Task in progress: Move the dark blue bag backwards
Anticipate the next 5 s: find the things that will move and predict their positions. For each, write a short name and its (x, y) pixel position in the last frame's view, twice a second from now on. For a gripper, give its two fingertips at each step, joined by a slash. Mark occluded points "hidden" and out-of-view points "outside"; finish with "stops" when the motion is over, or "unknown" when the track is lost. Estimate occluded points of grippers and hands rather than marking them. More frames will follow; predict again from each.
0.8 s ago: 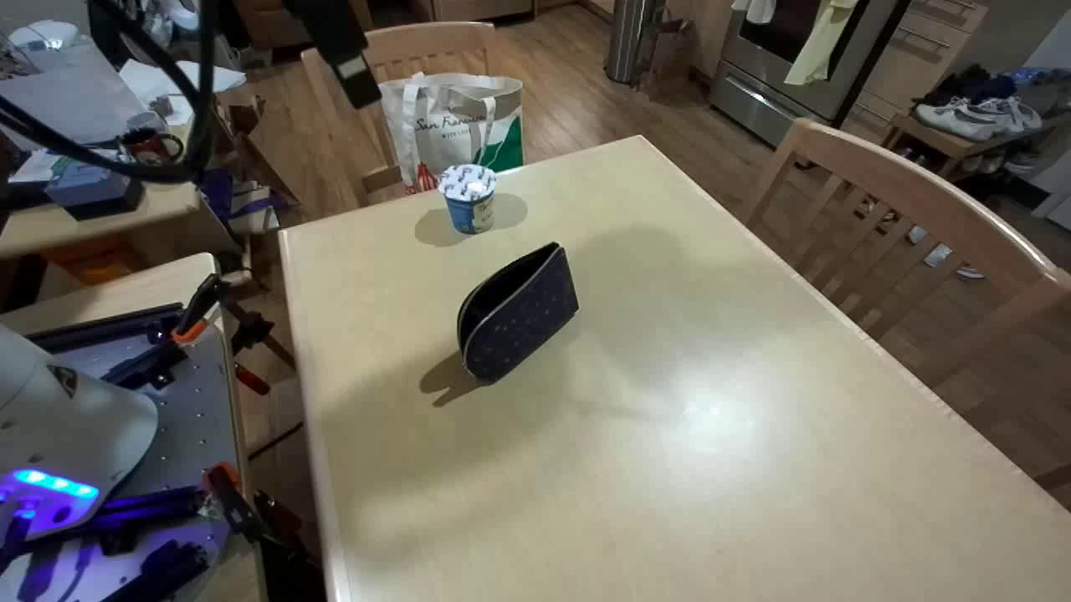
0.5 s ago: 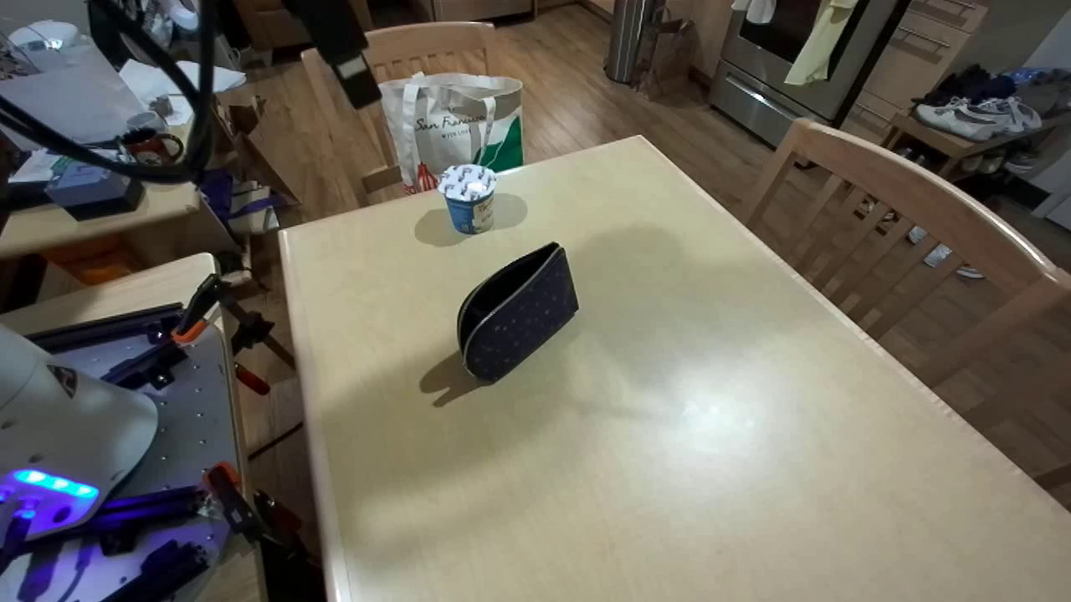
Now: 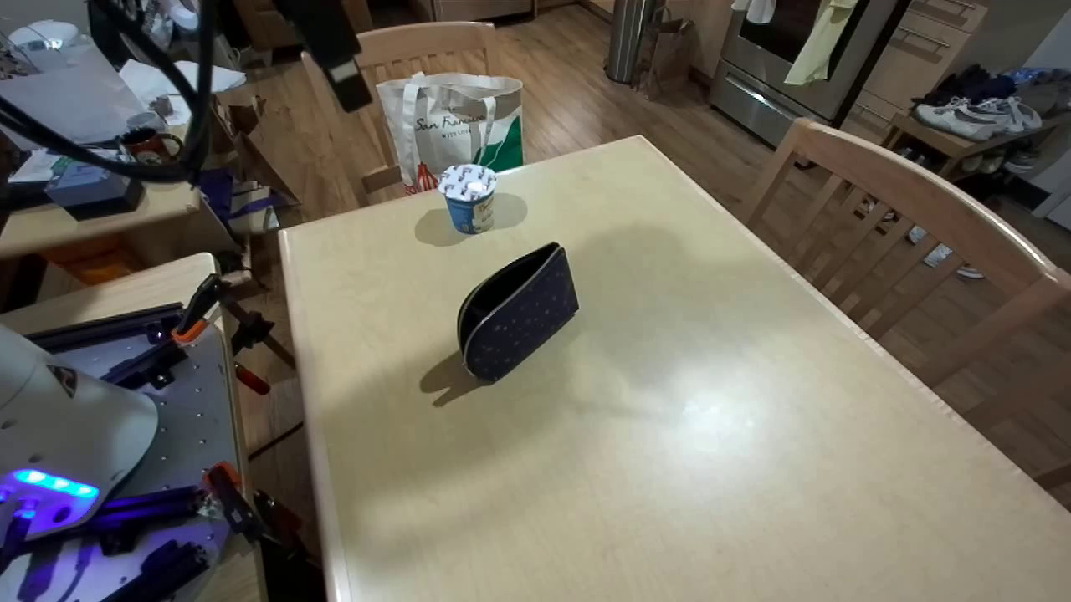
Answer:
gripper: (356, 106)/(321, 52) (373, 197)/(322, 144) (390, 225)/(336, 172) (421, 246)/(378, 202) (435, 272)/(391, 232) (448, 272)/(407, 235) (465, 278)/(423, 243) (487, 267)/(440, 238) (512, 285)/(467, 258) (504, 309)/(479, 291) (490, 302)/(486, 299)

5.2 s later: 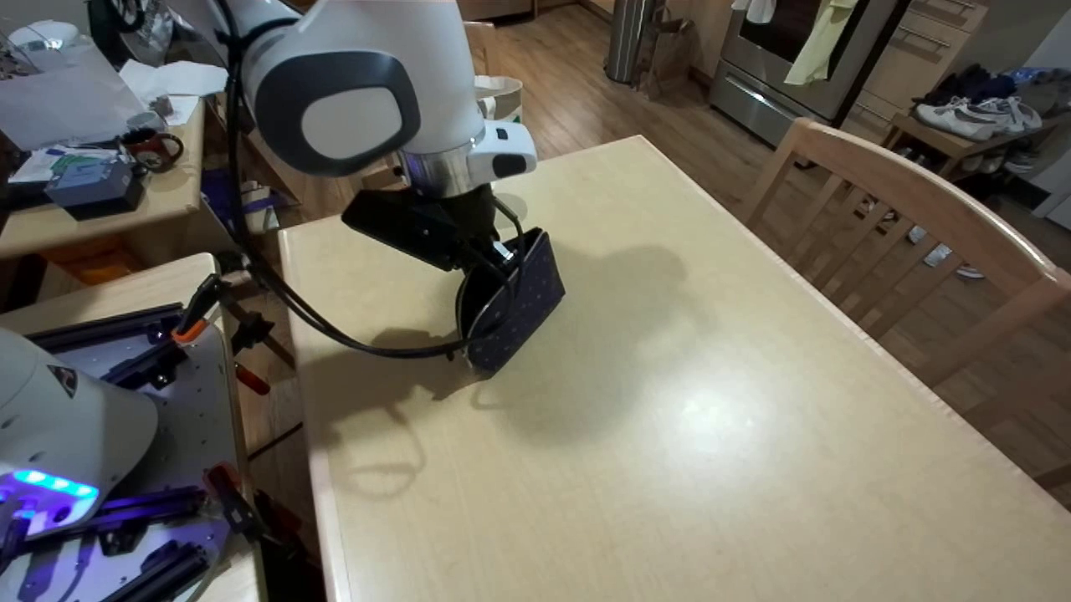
dark blue zippered bag: (509, 303) (502, 303) (496, 304) (491, 304) (500, 297) (519, 281) (531, 271) (544, 282) (551, 291) stops
gripper: (486, 295)/(484, 294) (460, 299)/(457, 299) (467, 305)/(465, 305) (474, 304)/(472, 304) (482, 304)/(479, 304) (506, 286)/(504, 286) (517, 277)/(514, 278) (537, 277)/(534, 278) (538, 298)/(535, 298) (547, 303)/(525, 306) (561, 297)/(509, 305)

